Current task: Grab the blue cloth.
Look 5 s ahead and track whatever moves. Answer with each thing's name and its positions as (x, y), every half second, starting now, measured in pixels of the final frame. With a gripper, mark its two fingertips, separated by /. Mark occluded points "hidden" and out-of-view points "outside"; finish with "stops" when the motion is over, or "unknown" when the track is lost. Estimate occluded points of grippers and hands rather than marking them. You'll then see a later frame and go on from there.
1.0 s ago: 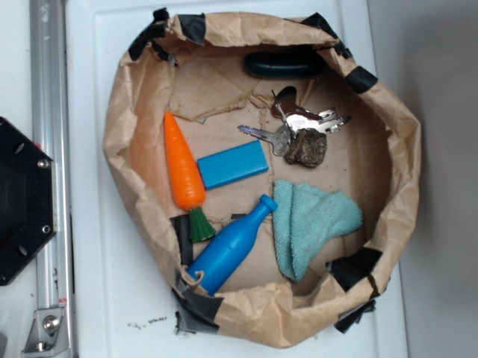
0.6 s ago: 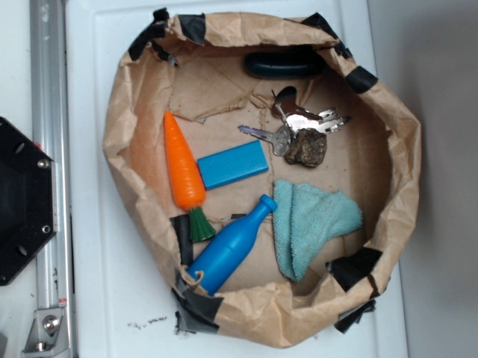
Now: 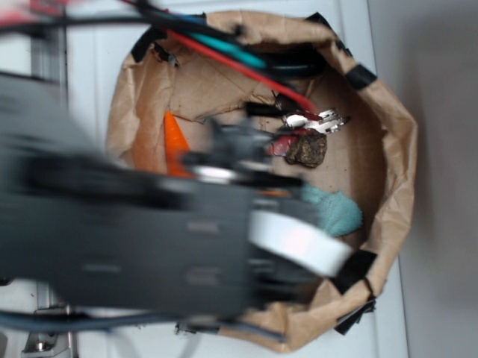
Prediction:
blue cloth: (312, 225) hidden (312, 225) hidden hidden (320, 229) (320, 229) hidden (314, 237) (315, 240) hidden
blue plastic bottle: hidden (230, 248) (233, 252) hidden hidden (264, 242) (264, 242) (266, 248) (259, 239) (255, 242) (243, 242)
brown rock: (306, 148) hidden (306, 148) (306, 148) (306, 148) hidden hidden (323, 135) (323, 135) (323, 135) hidden
black robot gripper: (228, 142)/(220, 250) (314, 157)/(299, 260) (299, 179)/(280, 272) (303, 201)/(284, 285) (308, 205)/(293, 274) (316, 152)/(303, 229) (306, 119)/(297, 216) (307, 166)/(299, 263) (323, 185)/(297, 272) (314, 203)/(303, 255) (302, 195)/(297, 227)

